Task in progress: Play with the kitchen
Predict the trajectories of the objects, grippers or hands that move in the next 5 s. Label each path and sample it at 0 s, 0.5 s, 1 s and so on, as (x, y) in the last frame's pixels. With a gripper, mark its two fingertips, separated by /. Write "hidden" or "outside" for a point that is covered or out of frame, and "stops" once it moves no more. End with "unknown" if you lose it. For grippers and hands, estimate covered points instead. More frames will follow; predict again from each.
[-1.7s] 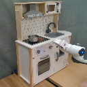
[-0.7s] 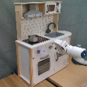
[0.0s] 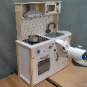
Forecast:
gripper: (52, 43)/(54, 49) (52, 46)/(54, 52) (52, 49)/(54, 56) (53, 52)/(54, 59) (53, 54)/(53, 61) (52, 53)/(53, 60) (51, 53)/(52, 59) (48, 53)/(50, 59) (47, 53)/(48, 60) (47, 56)/(47, 56) (49, 57)/(49, 57)

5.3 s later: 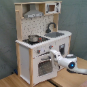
white oven door with window and grey handle: (45, 68) (46, 69) (47, 70) (47, 70) (48, 71) (48, 71) stops
gripper: (49, 57)/(49, 57) (50, 58)/(50, 58) (51, 59)/(51, 59) (51, 60)/(51, 60) (52, 60)/(52, 60) (52, 62)/(52, 62) (52, 62)/(52, 62) (53, 59)/(54, 66) (56, 59)/(57, 66) (55, 54)/(57, 61) (56, 47)/(57, 54)

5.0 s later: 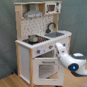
gripper: (56, 47)/(57, 54) (56, 42)/(58, 49) (56, 38)/(58, 46) (57, 34)/(59, 42) (57, 31)/(61, 38) (56, 30)/(61, 36) (55, 30)/(60, 36) (53, 32)/(59, 37) (53, 34)/(59, 38) (54, 36)/(61, 40) (57, 38)/(64, 42)

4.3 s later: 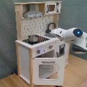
gripper: (54, 36)/(60, 40) (56, 38)/(63, 41) (59, 40)/(66, 43) (62, 42)/(70, 45) (65, 44)/(74, 47) (67, 46)/(75, 48) (66, 48)/(74, 49) (63, 50)/(71, 50) (61, 51)/(69, 52) (60, 53)/(67, 53) (60, 54)/(67, 54)

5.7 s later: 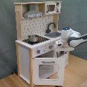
white oven door with window and grey handle: (49, 72) (49, 72) (49, 72) (49, 72) (49, 72) (49, 72) (49, 72) (49, 72) (49, 72) (49, 73) (49, 74)
gripper: (63, 54)/(63, 54) (61, 54)/(61, 54) (59, 55)/(59, 55) (58, 56)/(58, 56) (57, 59)/(57, 59) (56, 59)/(56, 59) (55, 61)/(55, 61) (54, 62)/(54, 62) (53, 64)/(53, 64) (53, 66)/(53, 66) (52, 66)/(52, 66)

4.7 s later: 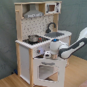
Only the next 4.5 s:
white oven door with window and grey handle: (49, 73) (49, 74) (49, 75) (49, 75) stops
gripper: (52, 66)/(52, 66) (52, 66)/(52, 66) (52, 67)/(52, 67) (49, 66)/(54, 67) (48, 65)/(55, 67) (48, 61)/(56, 64) (48, 59)/(56, 61) (49, 55)/(56, 58) (49, 52)/(56, 55) (49, 51)/(56, 54)

